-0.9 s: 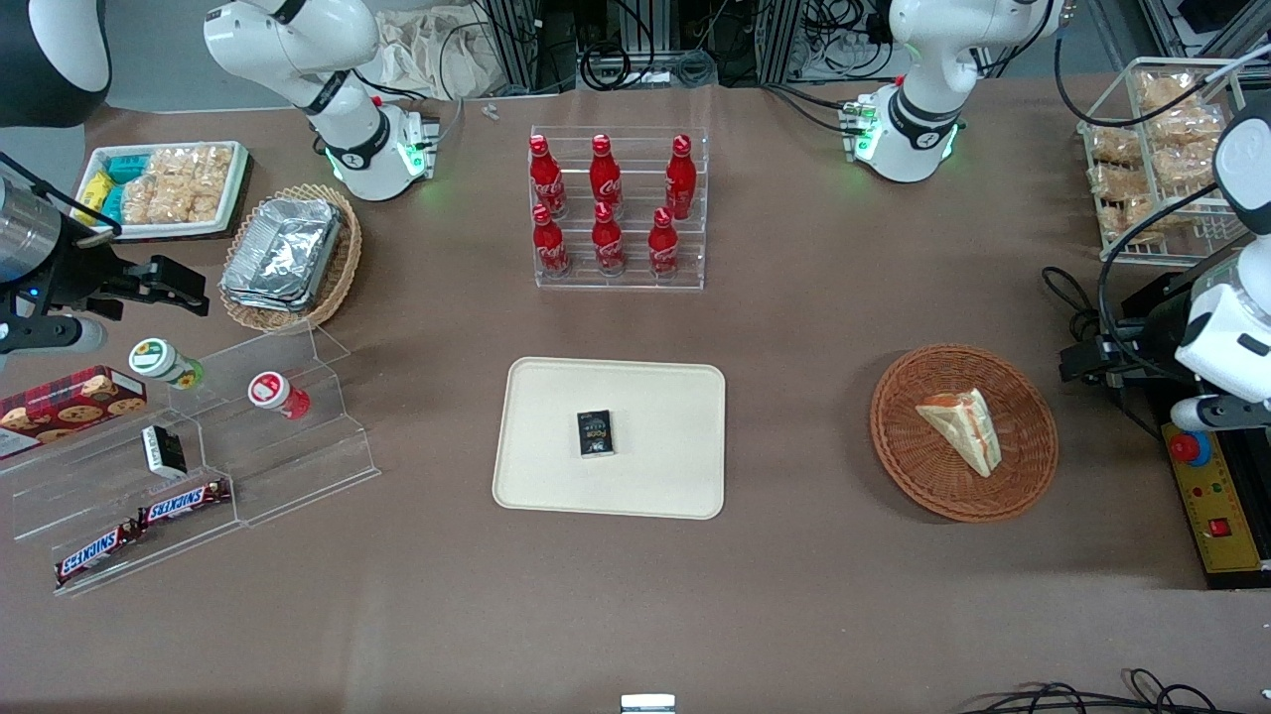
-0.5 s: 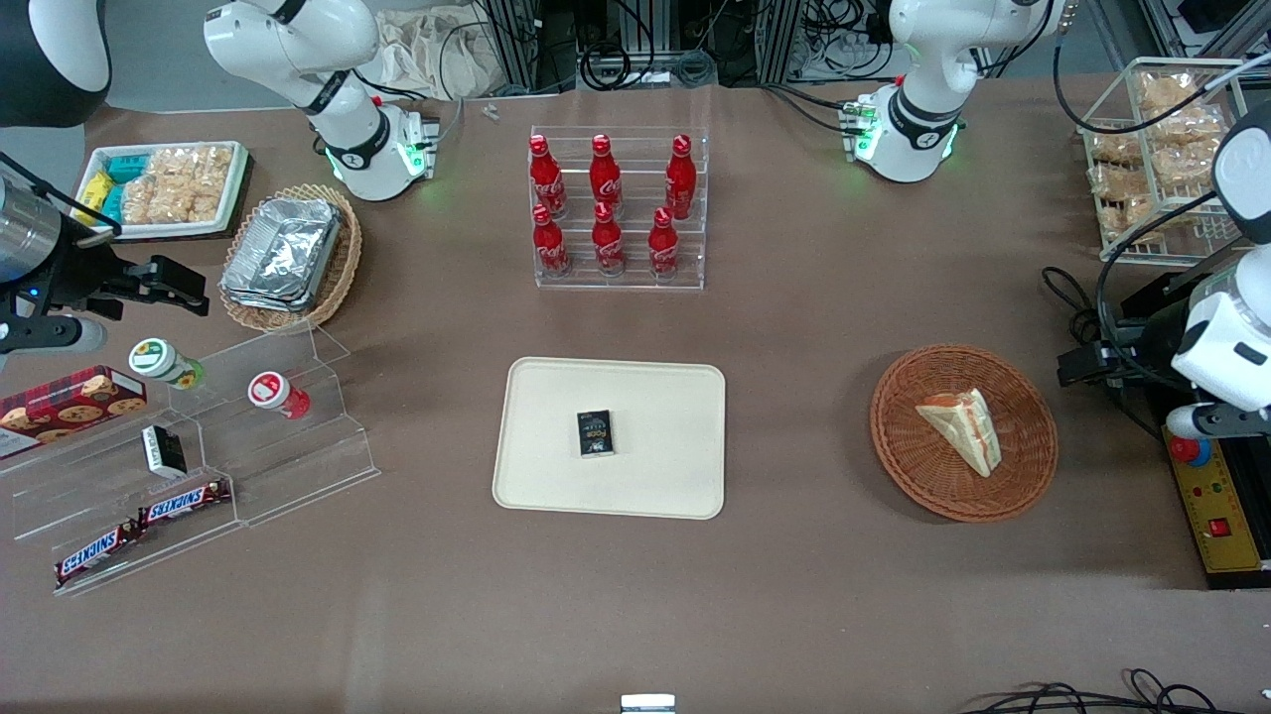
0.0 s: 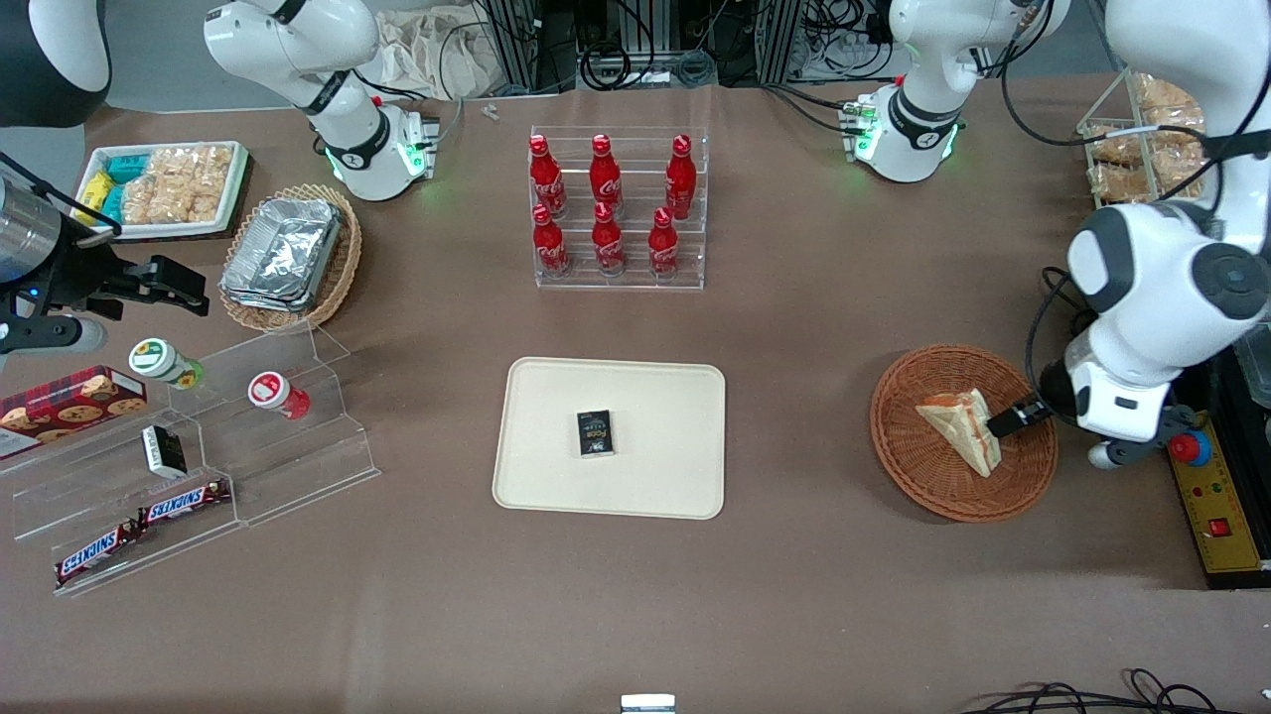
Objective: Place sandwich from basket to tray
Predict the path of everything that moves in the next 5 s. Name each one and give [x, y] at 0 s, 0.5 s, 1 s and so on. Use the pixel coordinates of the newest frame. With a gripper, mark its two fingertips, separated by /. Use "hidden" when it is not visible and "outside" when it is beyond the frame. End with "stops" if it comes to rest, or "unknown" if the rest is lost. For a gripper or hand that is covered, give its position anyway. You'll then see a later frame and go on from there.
triangular sandwich: [963, 428] [963, 428] [963, 428] [955, 435] [910, 446] [837, 459] [764, 472] [718, 472] [692, 463] stops
gripper: [1002, 440]/[1050, 413] [975, 445]/[1011, 410] [963, 449]/[996, 413] [945, 441]/[967, 416] [964, 423]/[976, 413] [907, 418]/[920, 413] [763, 444]/[776, 444] [699, 451]/[710, 451] [675, 446]/[694, 446] [668, 438]/[727, 437] [856, 423]/[927, 401]

